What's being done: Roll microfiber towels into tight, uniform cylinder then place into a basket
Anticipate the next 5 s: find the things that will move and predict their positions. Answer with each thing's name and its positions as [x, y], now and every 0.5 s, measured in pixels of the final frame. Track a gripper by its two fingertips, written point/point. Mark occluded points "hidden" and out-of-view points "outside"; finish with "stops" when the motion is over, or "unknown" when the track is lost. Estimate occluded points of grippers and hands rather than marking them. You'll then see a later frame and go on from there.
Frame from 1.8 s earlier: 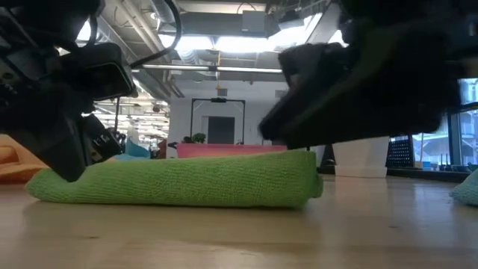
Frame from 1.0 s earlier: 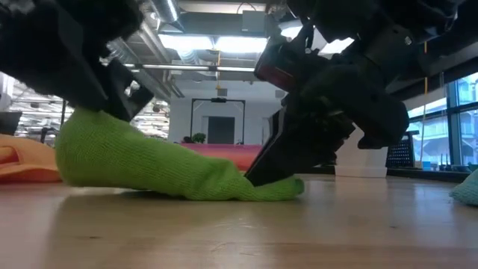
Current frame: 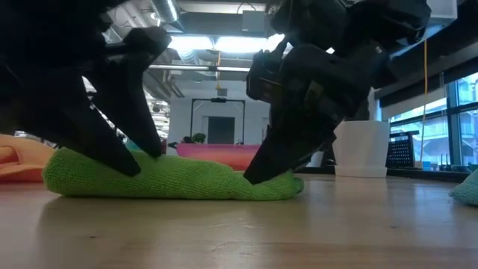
green microfiber towel: [169, 176] [171, 175] [173, 174] [174, 176] [180, 176] [177, 175] [173, 173] [166, 171] [156, 170] [146, 169] [136, 170]
robot's left gripper: [159, 156]/[141, 171] [169, 179]/[153, 196] [186, 147]/[163, 171] [195, 161]/[174, 197] [193, 175]/[182, 195] [177, 194]/[176, 194] [175, 186]/[175, 186] [172, 158]/[172, 158] [156, 175]/[156, 175] [161, 175]/[161, 175] [154, 182]/[154, 182]
robot's right gripper: [250, 190]/[250, 193] [251, 190]/[251, 195] [251, 190]/[252, 195] [251, 190]/[252, 195] [253, 191]/[253, 196] [264, 154]/[259, 158] [317, 107]/[290, 108] [327, 114]/[294, 110] [281, 121]/[266, 108] [249, 106]/[244, 107] [220, 160]/[220, 159]

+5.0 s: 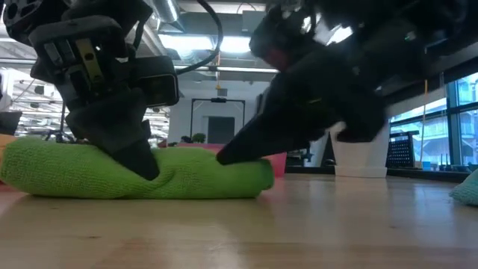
green microfiber towel: [136, 170] [133, 166] [138, 162] [138, 162] [139, 163] [140, 166] [141, 168] [143, 172] [149, 175] [156, 173] [159, 173]
robot's left gripper: [154, 182]/[154, 182] [172, 171]/[164, 162] [182, 105]/[168, 87] [129, 93]/[90, 95] [125, 150]/[87, 177] [116, 142]/[74, 172] [116, 150]/[70, 188] [97, 171]/[60, 204] [81, 190]/[79, 192] [81, 193]/[81, 194] [82, 194]/[82, 194]
robot's right gripper: [220, 160]/[220, 159] [222, 175]/[223, 174] [228, 183]/[229, 182] [228, 185]/[229, 184] [229, 185]/[229, 185] [229, 185]/[229, 185] [229, 186]/[229, 185] [230, 187]/[230, 187] [235, 165]/[235, 164] [274, 142]/[259, 127] [271, 197]/[254, 161]

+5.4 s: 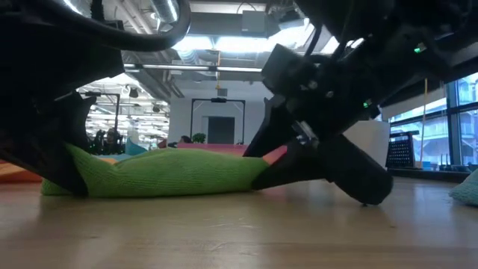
green microfiber towel: [160, 173] [187, 147] [214, 121] [240, 95] [239, 119] [237, 139] [236, 144] [235, 149] [235, 152] hidden hidden
robot's left gripper: [83, 195]/[83, 195] [80, 187]/[80, 187] [153, 74]/[153, 74] [205, 85]/[205, 85] [214, 107]/[214, 107] [207, 147]/[207, 147] [202, 157]/[202, 157] [199, 144]/[197, 148] [202, 136]/[200, 140] [203, 121]/[203, 124] [222, 64]/[222, 61]
robot's right gripper: [255, 191]/[246, 166] [250, 186]/[249, 184] [275, 97]/[275, 97] [282, 102]/[282, 101] [278, 119]/[279, 119] [274, 143]/[274, 143] [273, 154]/[273, 154] [271, 152]/[271, 151] [268, 153]/[267, 149] [269, 123]/[267, 118] [263, 87]/[260, 90]

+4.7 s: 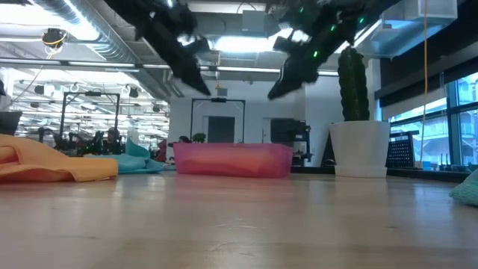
pink plastic basket: [233, 160] [232, 160] [229, 159] [224, 157] stops
teal microfiber towel: [469, 188] [469, 188] [469, 188] [469, 188] [469, 188] [469, 188] [469, 188] [469, 188] [444, 178] [383, 143] [375, 143]
robot's left gripper: [209, 94]/[209, 94] [229, 42]/[229, 38] [223, 27]/[222, 19] [222, 14]/[219, 4] outside outside outside outside [208, 10]/outside [230, 23]/[222, 11] [282, 53]/[278, 55]
robot's right gripper: [269, 98]/[268, 96] [262, 116]/[260, 116] [265, 155]/[265, 154] [258, 138]/[258, 138] [281, 62]/[280, 63] [465, 27]/[459, 31] outside outside [413, 165]/[412, 164] [279, 67]/[278, 68] [284, 70]/[284, 70]

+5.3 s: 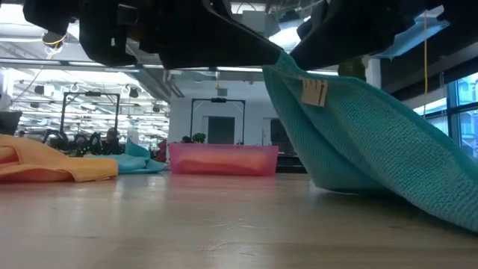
teal microfiber towel: [375, 143] [379, 141] [380, 149] [376, 175] [378, 176] [378, 176] [378, 176] [383, 151] [389, 120] [340, 92] [267, 76]
robot's left gripper: [281, 56]/[277, 59] [272, 74]/[272, 74] [272, 74]/[271, 74] [275, 78]/[275, 78] [278, 82]/[278, 82] [279, 85]/[279, 85] [278, 86]/[278, 86] [278, 86]/[278, 86] [277, 41]/[277, 41] outside outside
robot's right gripper: [284, 68]/[284, 68] [282, 57]/[281, 58] [289, 51]/[286, 53] [367, 51]/[322, 78] outside outside outside outside outside outside outside

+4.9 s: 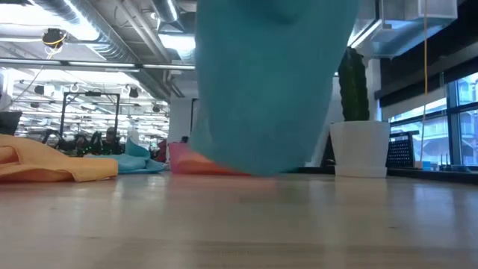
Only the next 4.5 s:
teal microfiber towel: [270, 73] [252, 88] [252, 109] [245, 129] [247, 139] [248, 143] [249, 147] [249, 150] [254, 152] [260, 154]
robot's left gripper: outside outside outside [163, 36]/[163, 36] [164, 85]/[164, 85] [154, 83]/[154, 83] [161, 102]/[161, 102] [178, 101]/[178, 101] [197, 89]/[197, 89] [174, 103]/[174, 103]
robot's right gripper: outside outside outside [323, 55]/[323, 55] [309, 69]/[309, 69] [348, 84]/[348, 84] [334, 85]/[333, 85] [319, 102]/[319, 102] [308, 94]/[308, 94] [333, 86]/[333, 87]

